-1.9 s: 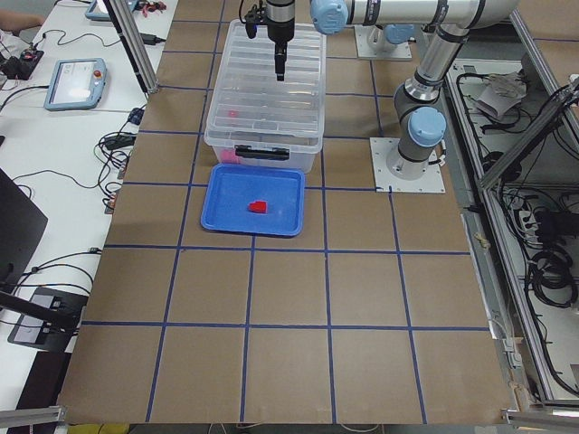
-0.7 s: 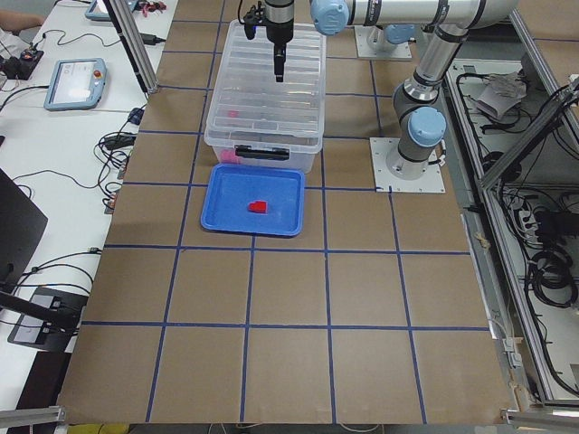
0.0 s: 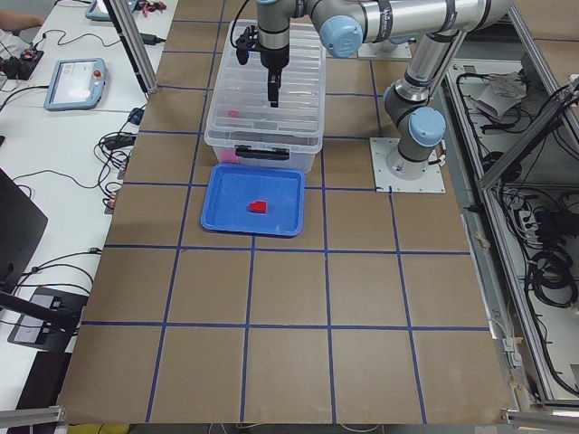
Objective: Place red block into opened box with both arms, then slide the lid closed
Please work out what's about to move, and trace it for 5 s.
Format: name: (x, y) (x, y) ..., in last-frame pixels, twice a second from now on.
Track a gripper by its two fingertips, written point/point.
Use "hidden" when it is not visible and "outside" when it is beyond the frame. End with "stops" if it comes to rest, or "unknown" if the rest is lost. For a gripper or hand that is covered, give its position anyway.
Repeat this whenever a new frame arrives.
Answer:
red block: (258, 207) (258, 207) (258, 207) (258, 207) (258, 207) (258, 207) (258, 207) (256, 191) (252, 164) (249, 137) (251, 124)
clear plastic lid: (270, 80) (270, 78) (271, 72) (272, 66) (273, 57) (274, 50) (275, 45) stops
left gripper: (274, 107)/(274, 98) (272, 138)/(272, 128) (263, 168)/(264, 157) (255, 194)/(256, 183) (252, 207)/(254, 197) (254, 211)/(255, 201) (256, 213)/(257, 204) (255, 198)/(256, 189) (251, 170)/(252, 162) (248, 142)/(249, 135) (250, 129)/(251, 121)
right gripper: (272, 26)/(272, 23) (272, 25)/(272, 21) (272, 22)/(272, 18) (272, 17)/(272, 14) (272, 10)/(272, 7) outside outside outside outside outside outside

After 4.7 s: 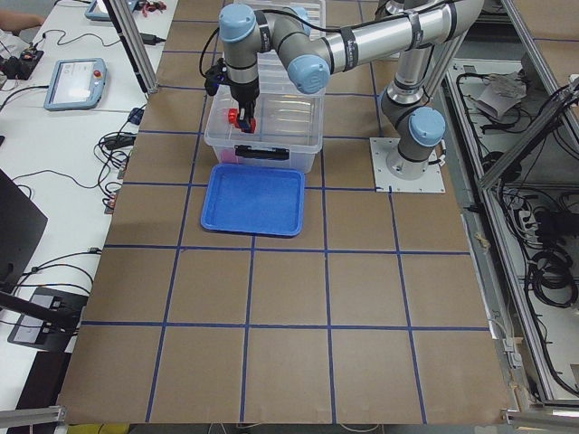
red block: (247, 125) (254, 124) (261, 127) (267, 136) hidden hidden hidden hidden hidden hidden hidden
left gripper: (246, 129)/(247, 122) (254, 128)/(255, 121) (261, 131)/(262, 123) (267, 140)/(268, 133) (272, 149)/(272, 141) (271, 149)/(271, 141) (267, 144)/(268, 135) (262, 129)/(263, 120) (260, 105)/(260, 96) (269, 75)/(269, 67) (272, 74)/(272, 66)

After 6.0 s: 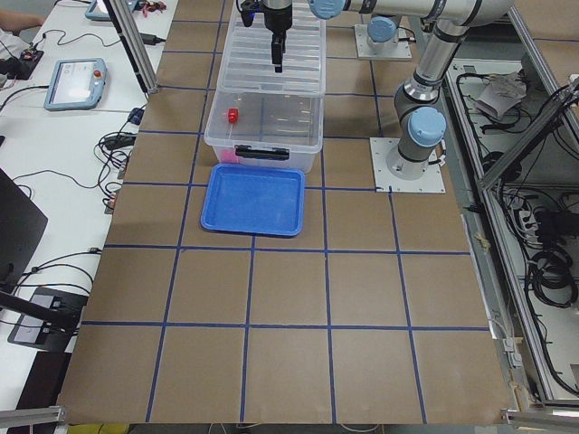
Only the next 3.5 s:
clear plastic lid: (275, 42) (273, 51) (272, 59) (270, 66) (269, 72) stops

